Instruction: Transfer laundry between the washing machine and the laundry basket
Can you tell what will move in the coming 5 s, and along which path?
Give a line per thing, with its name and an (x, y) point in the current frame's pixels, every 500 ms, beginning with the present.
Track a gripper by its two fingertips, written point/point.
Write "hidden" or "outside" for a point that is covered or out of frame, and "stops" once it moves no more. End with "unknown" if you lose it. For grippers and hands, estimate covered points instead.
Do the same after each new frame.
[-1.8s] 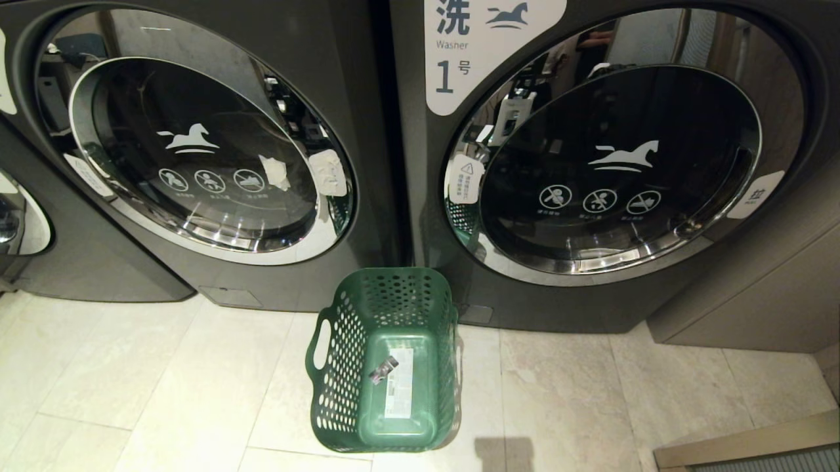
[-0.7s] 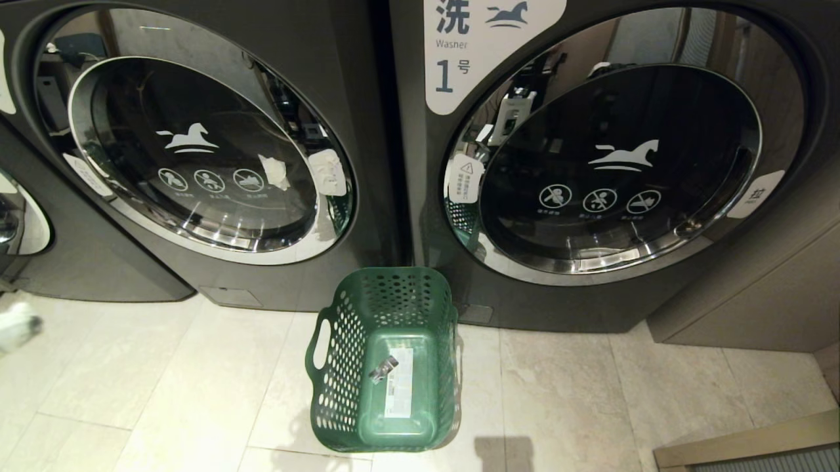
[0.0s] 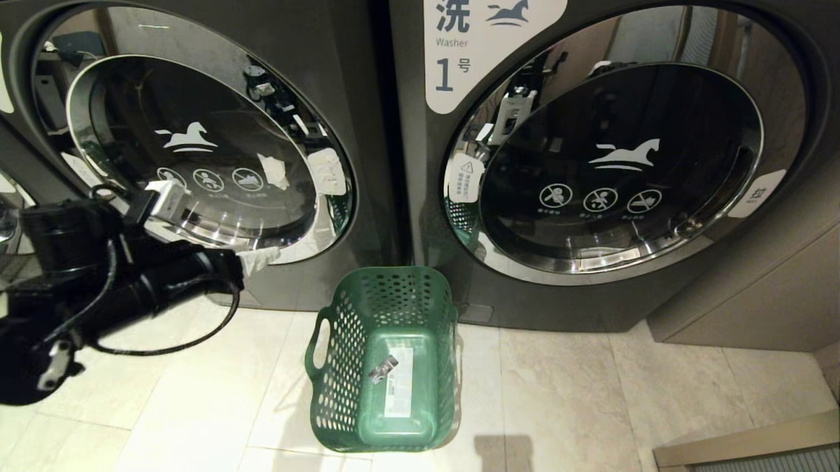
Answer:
robot's left gripper: (242, 249)/(274, 253) (249, 192)/(289, 205) (267, 195)/(300, 217) (263, 193)/(295, 215) (276, 178)/(309, 201) (286, 172)/(320, 194) (299, 173)/(333, 193) (302, 173)/(335, 192) (305, 171)/(338, 189) (308, 169)/(340, 188) (315, 173)/(344, 193)

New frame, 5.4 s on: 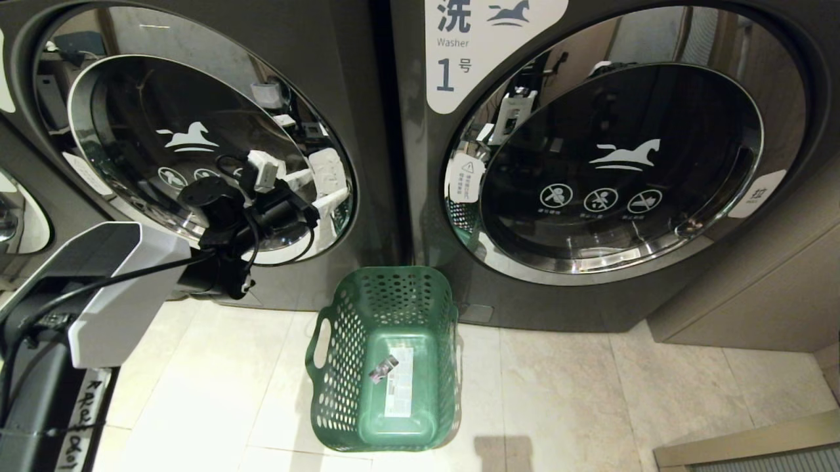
robot's left gripper: (320, 172)/(347, 193) (323, 177)/(345, 200) (314, 173)/(330, 198) (318, 174)/(335, 200) (328, 175)/(343, 202) (337, 182)/(348, 212) (349, 184)/(358, 216) (348, 183)/(357, 215) (349, 186)/(357, 220) (350, 190)/(356, 226) (331, 194)/(338, 228)

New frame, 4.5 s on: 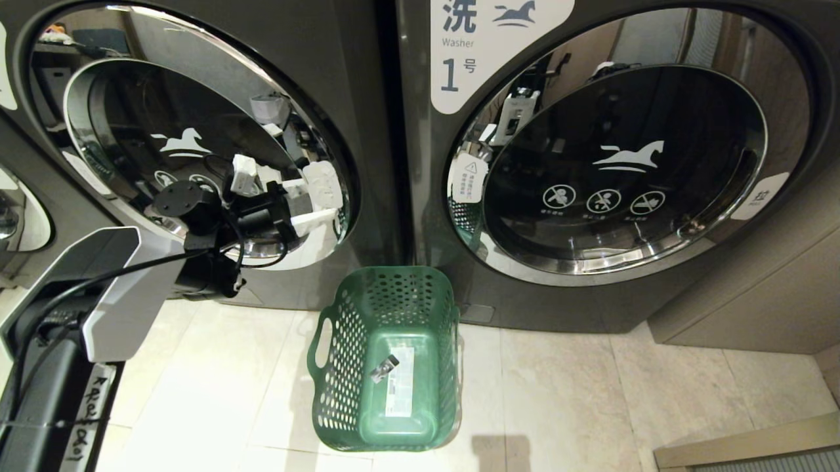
round glass washer door: (188, 142) (185, 144) (185, 145) (181, 147) (165, 163) (127, 217) (80, 275) (41, 307) (26, 312) stops
robot's left gripper: (350, 190)/(356, 226) (328, 194)/(335, 227) (292, 200)/(301, 230) (244, 176)/(256, 206) (27, 157)/(49, 176) outside outside outside outside outside outside

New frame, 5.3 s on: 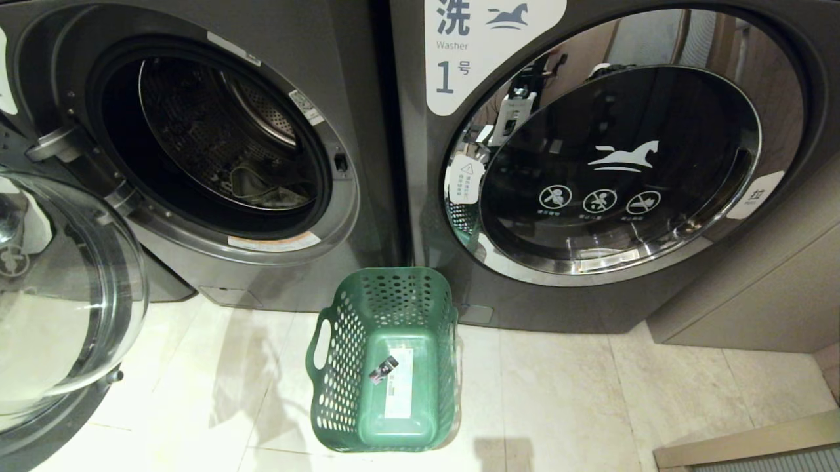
round glass washer door: (17, 313) (4, 297) (1, 277) (0, 254) (1, 237) (2, 229) (2, 233) (2, 233) (3, 230) (6, 231) (21, 230)
robot's left gripper: outside outside outside outside (34, 466)/(38, 466) outside outside outside stops

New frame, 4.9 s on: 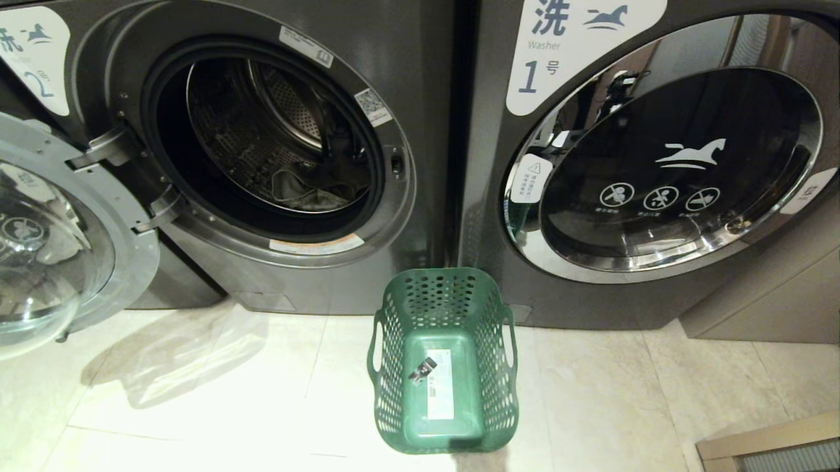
round glass washer door: (18, 231) (39, 227) (68, 222) (102, 219) (140, 216) (151, 215) (139, 231) (121, 255) (115, 266) (114, 271) (130, 264)

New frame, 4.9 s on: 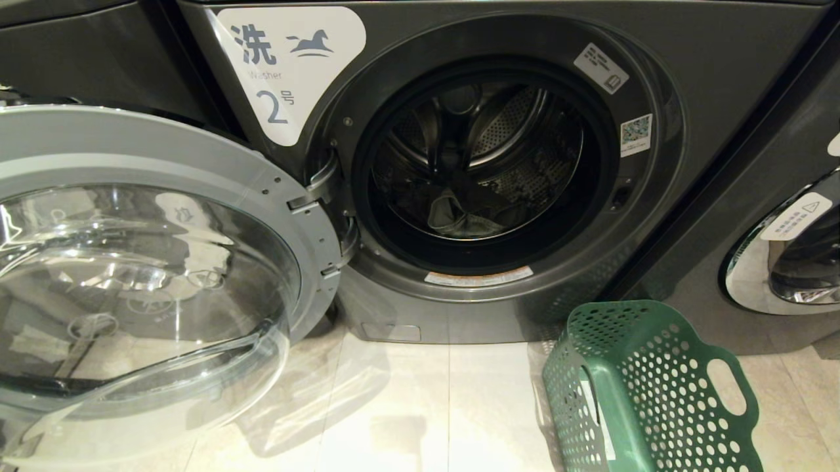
round glass washer door: (113, 274) (176, 236) (241, 206) stops
robot's right gripper: outside outside outside outside outside outside (680, 312)/(709, 305) (587, 306)/(631, 297) (553, 243)/(601, 241) (538, 216)/(587, 217) (533, 209)/(581, 209)

